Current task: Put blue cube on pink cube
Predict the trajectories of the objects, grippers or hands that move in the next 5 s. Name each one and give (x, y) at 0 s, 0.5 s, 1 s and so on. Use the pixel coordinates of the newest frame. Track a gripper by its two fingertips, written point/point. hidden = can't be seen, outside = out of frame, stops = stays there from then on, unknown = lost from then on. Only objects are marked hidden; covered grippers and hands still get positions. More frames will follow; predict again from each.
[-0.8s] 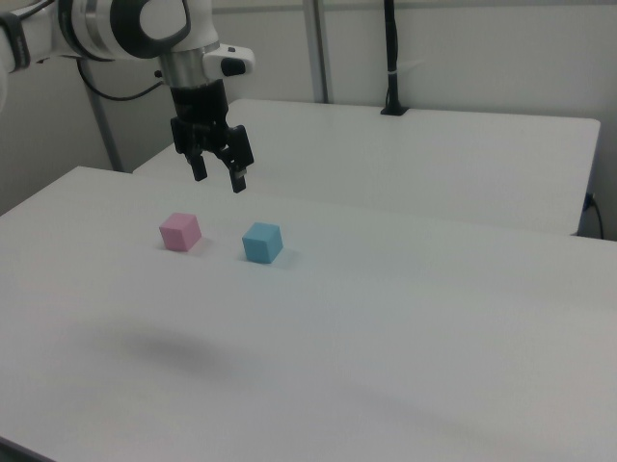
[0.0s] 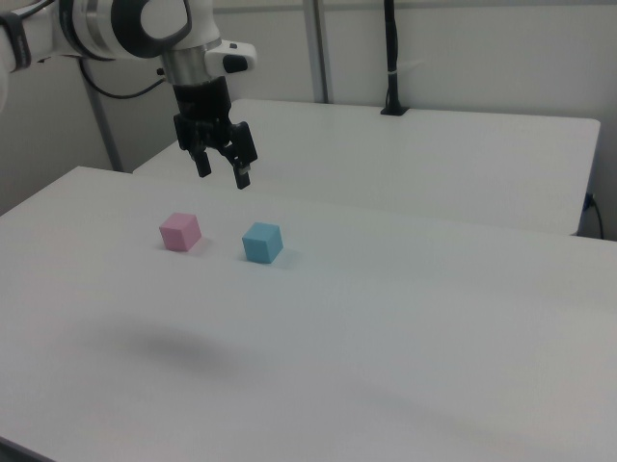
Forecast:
blue cube: (262, 243) (262, 243) (262, 243) (262, 243) (262, 243) (262, 243) (262, 243) (261, 229) (257, 200) (254, 170) (232, 163)
gripper: (244, 187)/(208, 176) (244, 186)/(208, 176) (250, 190)/(214, 180) (286, 196)/(252, 185) (278, 195)/(246, 185) (280, 218)/(249, 209) (286, 244)/(255, 238) (279, 248)/(256, 244) (276, 241)/(256, 238) (271, 175)/(250, 171) (252, 168)/(230, 164)

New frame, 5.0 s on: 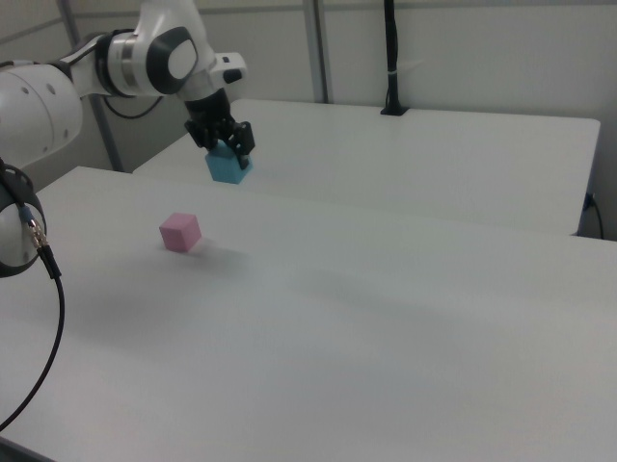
blue cube: (229, 163) (207, 172) (184, 182) (173, 194) (177, 208) stops
gripper: (247, 167)/(225, 164) (196, 166)/(175, 163) (181, 176)/(161, 172) (189, 198)/(170, 194) (192, 211)/(174, 207) (193, 216)/(168, 211) (193, 216)/(165, 209) (182, 167)/(154, 158) (163, 134)/(133, 123) (186, 169)/(148, 160) (223, 184)/(183, 175)

